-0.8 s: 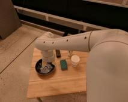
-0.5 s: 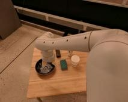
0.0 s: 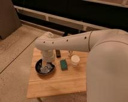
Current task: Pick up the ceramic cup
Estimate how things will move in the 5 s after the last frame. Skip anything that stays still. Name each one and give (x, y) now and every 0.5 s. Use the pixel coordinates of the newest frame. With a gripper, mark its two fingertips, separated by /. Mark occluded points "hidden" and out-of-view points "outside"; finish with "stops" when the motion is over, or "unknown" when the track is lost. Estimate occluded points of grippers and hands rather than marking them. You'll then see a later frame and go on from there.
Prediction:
robot's right gripper: (44, 67)/(57, 66) (44, 67)/(57, 66) (44, 67)/(57, 66) (44, 66)/(57, 65) (46, 62)/(58, 61) (46, 62)/(58, 61) (57, 57)/(70, 59) (61, 57)/(73, 60) (69, 51)/(81, 55) (70, 51)/(81, 55) (66, 53)/(76, 55)

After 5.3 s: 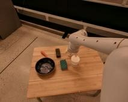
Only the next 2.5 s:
white paper cup: (75, 61) (75, 61) (75, 61) (74, 60) (74, 60) (73, 59)
robot's right gripper: (65, 54)/(75, 56) (65, 55)/(76, 57) (65, 58)/(76, 60) (67, 58)/(77, 59) (67, 60)/(71, 60) (69, 56)/(70, 56)

